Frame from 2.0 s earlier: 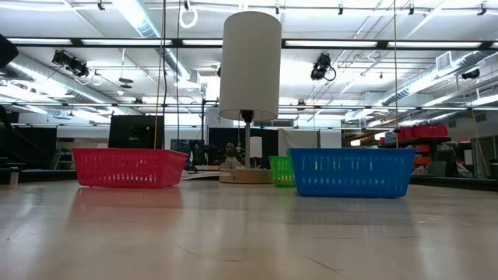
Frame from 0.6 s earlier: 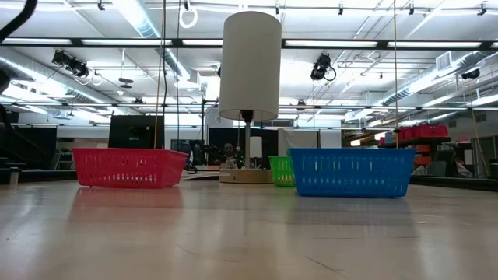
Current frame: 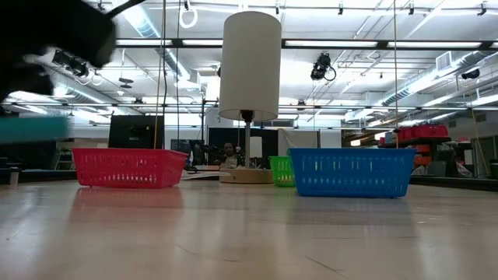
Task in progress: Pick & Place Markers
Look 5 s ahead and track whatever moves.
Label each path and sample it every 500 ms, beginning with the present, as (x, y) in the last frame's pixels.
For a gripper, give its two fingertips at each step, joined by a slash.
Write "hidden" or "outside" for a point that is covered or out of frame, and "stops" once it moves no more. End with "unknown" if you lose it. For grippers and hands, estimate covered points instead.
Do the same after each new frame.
teal marker: (17, 130) (133, 56) (179, 26) (216, 2) hidden hidden hidden hidden hidden (289, 23) (307, 48)
robot's left gripper: outside (136, 68)/(131, 63) (218, 19)/(216, 18) outside outside outside outside outside outside outside (198, 18)/outside
robot's right gripper: outside outside outside outside outside outside outside outside outside (320, 28)/(320, 34) (365, 61)/(363, 64)

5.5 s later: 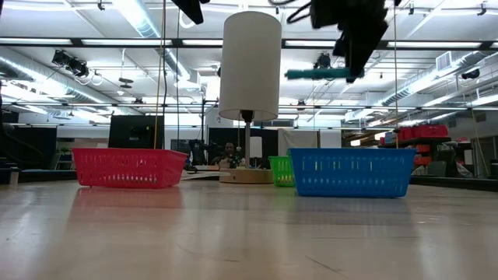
teal marker: (324, 74) (326, 120) (335, 150) (343, 177) (345, 187) stops
robot's left gripper: (200, 22)/(206, 2) (199, 22)/(204, 2) (199, 22)/(203, 2) (199, 22)/(203, 3) (197, 23)/(201, 4) (191, 26)/(196, 9) (129, 24)/outside outside outside outside outside
robot's right gripper: (353, 75)/(351, 78) (356, 123)/(354, 124) (370, 149)/(367, 150) (376, 160)/(372, 161) (382, 159)/(365, 162) (352, 114)/(342, 124) (326, 83)/(318, 97) (325, 83)/(314, 96) (317, 82)/(309, 95) stops

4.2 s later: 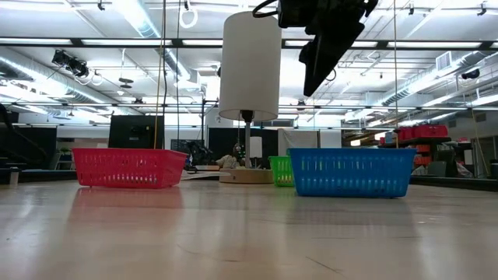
blue marker: hidden hidden hidden hidden hidden hidden hidden (66, 24) (119, 5) (147, 2) (158, 3)
robot's left gripper: outside outside outside outside outside outside outside (36, 44)/(32, 37) (152, 5)/outside outside outside
robot's right gripper: (316, 81)/(308, 94) (316, 81)/(309, 95) (316, 81)/(309, 95) (318, 82)/(311, 95) (320, 82)/(312, 96) (320, 82)/(315, 97) (342, 82)/(331, 99) (346, 75)/(336, 97) (287, 51)/(296, 81) outside/(260, 36) outside

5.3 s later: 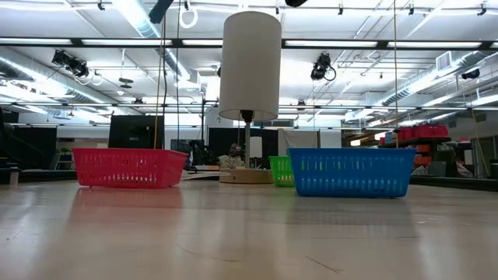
blue marker: (163, 4) (179, 4) (194, 3) (200, 3) (213, 7) (252, 29) (301, 60) (326, 78) (323, 88) (335, 125) (344, 144)
robot's right gripper: outside outside outside outside outside (275, 27)/(279, 35) (327, 64)/(327, 68) (351, 77)/(350, 80) (348, 89)/(346, 91) (364, 130)/(361, 131) (371, 150)/(368, 151)

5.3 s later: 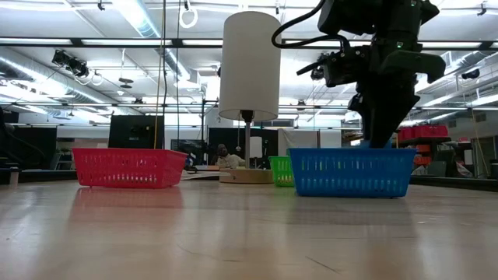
blue marker: (349, 156) (349, 180) (349, 184) stops
robot's left gripper: outside outside outside outside outside outside outside outside outside (93, 11)/outside (95, 23)/outside
robot's right gripper: (372, 150)/(368, 152) (375, 150)/(368, 152) (339, 59)/(335, 72) outside outside outside outside outside outside outside/(417, 7) outside/(416, 13)

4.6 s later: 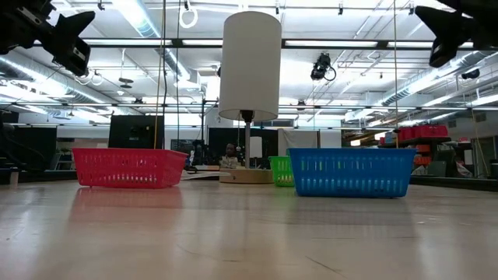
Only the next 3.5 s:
robot's left gripper: (92, 13)/outside (99, 31)/(73, 6) (112, 60)/(96, 40) (111, 55)/(95, 33) stops
robot's right gripper: outside/(416, 8) outside/(415, 11) (404, 59)/(399, 70) stops

